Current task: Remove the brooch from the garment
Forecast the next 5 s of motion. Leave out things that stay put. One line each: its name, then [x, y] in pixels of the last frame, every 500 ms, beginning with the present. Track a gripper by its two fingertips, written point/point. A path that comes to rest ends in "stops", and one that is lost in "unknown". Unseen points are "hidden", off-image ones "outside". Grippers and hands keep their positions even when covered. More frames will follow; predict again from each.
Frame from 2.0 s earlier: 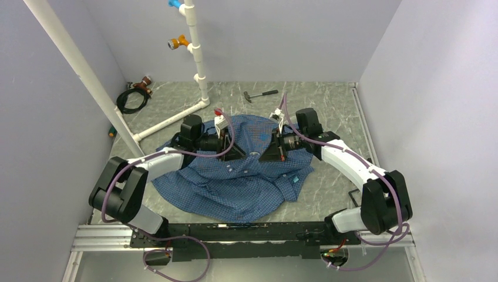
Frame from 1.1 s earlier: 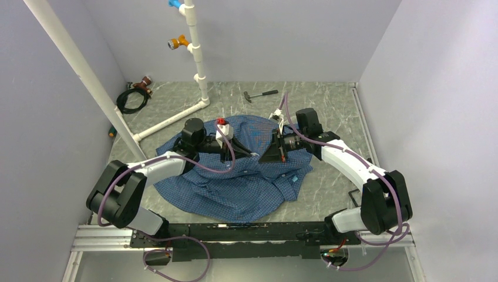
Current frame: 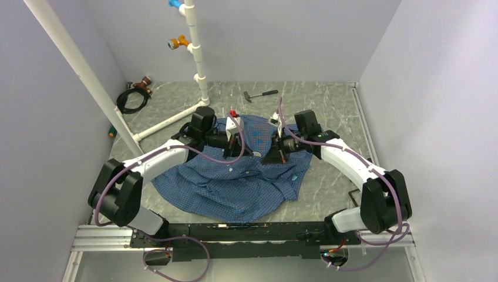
robot's right gripper: [262, 162]/[262, 162] [262, 163]/[265, 157] [261, 156]/[262, 152] [260, 160]/[261, 156] stops

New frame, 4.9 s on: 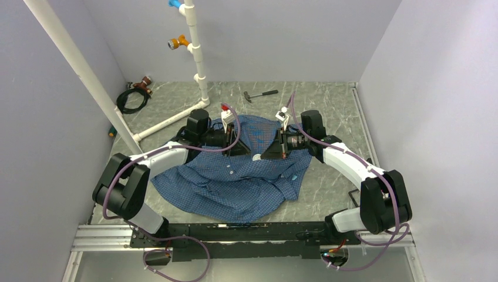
round white and blue brooch: [257, 157] [258, 157] [258, 157] [258, 158] [258, 158] [257, 157] [253, 152] [250, 143] [253, 145] [256, 147] [257, 148]
robot's left gripper: [250, 150]/[250, 152] [254, 154]/[254, 156] [255, 157]/[255, 157] [256, 157]/[256, 158] [256, 159]/[256, 159] [256, 159]/[256, 159] [255, 158]/[255, 158] [248, 142]/[248, 142] [251, 143]/[251, 143] [254, 145]/[254, 145] [255, 146]/[255, 146]
robot's right gripper: [261, 157]/[261, 157] [261, 156]/[261, 156] [260, 157]/[261, 157] [261, 157]/[261, 157] [261, 159]/[262, 158] [264, 162]/[266, 160] [265, 163]/[267, 161] [267, 155]/[273, 148] [262, 151]/[267, 142] [257, 151]/[263, 142] [257, 150]/[262, 142]

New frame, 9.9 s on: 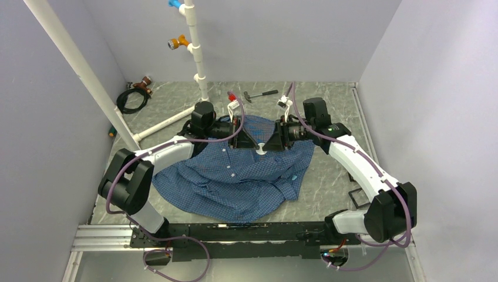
round white and blue brooch: [261, 149] [260, 150] [260, 151] [261, 151] [263, 152] [285, 151] hidden hidden hidden hidden hidden
robot's left gripper: [259, 147]/[259, 147] [257, 148]/[257, 148] [257, 149]/[257, 149] [257, 149]/[257, 149] [257, 149]/[257, 149] [249, 144]/[251, 150] [247, 145]/[249, 150] stops
robot's right gripper: [263, 148]/[266, 145] [265, 144]/[267, 142] [263, 145]/[265, 143] [263, 147]/[264, 146] [264, 148]/[264, 148] [283, 147]/[283, 147] [324, 161]/[325, 161] [353, 184]/[353, 184] [363, 192]/[363, 192] [366, 192]/[366, 192] [359, 196]/[364, 193]

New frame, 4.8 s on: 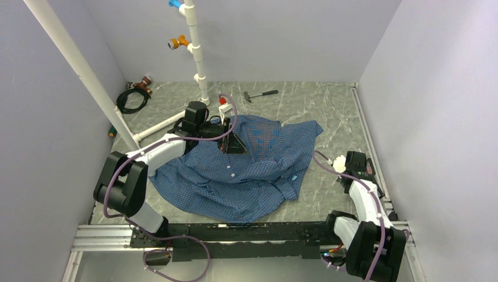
blue checked shirt: [233, 167] [233, 167] [233, 167] [233, 167] [233, 167] [233, 167] [236, 165] [239, 159] [242, 156] stops
robot's left gripper: [245, 146]/[248, 152] [245, 145]/[249, 151] [243, 143]/[248, 150] [229, 141]/[238, 153] [234, 104]/[243, 119] [235, 113]/[242, 126] [226, 119]/[226, 119] [211, 104]/[211, 104] [209, 100]/[213, 104] [214, 96]/[225, 109] [217, 106]/[227, 119]
robot's right gripper: [362, 194]/[364, 193] [354, 198]/[363, 192] [346, 180]/[357, 174] [320, 152]/[333, 145] [311, 126]/[325, 122] [303, 130]/[316, 126] [313, 126]/[313, 126] [343, 93]/[343, 93] [342, 92]/[356, 87] [279, 85]/[290, 81] [255, 100]/[263, 98]

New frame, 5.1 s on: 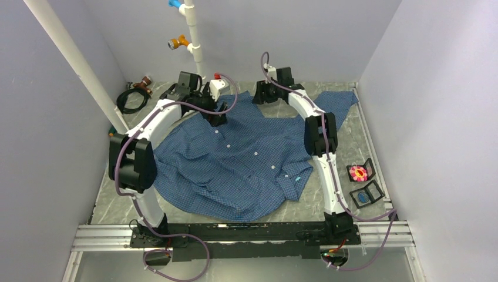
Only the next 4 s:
robot's left gripper: [217, 108]/[227, 122] [216, 108]/[226, 122] [212, 111]/[223, 123] [210, 113]/[221, 125] [205, 121]/[216, 132] [216, 143]/[221, 160] [247, 170]/[246, 184] [247, 186]/[244, 198] [239, 178]/[236, 197]
robot's right gripper: [253, 103]/[261, 101] [251, 106]/[253, 106] [259, 94]/[259, 94] [264, 71]/[264, 71] [260, 80]/[272, 73] [267, 82]/[282, 69] [319, 125]/[329, 122] [323, 127]/[332, 123] [325, 118]/[341, 111]

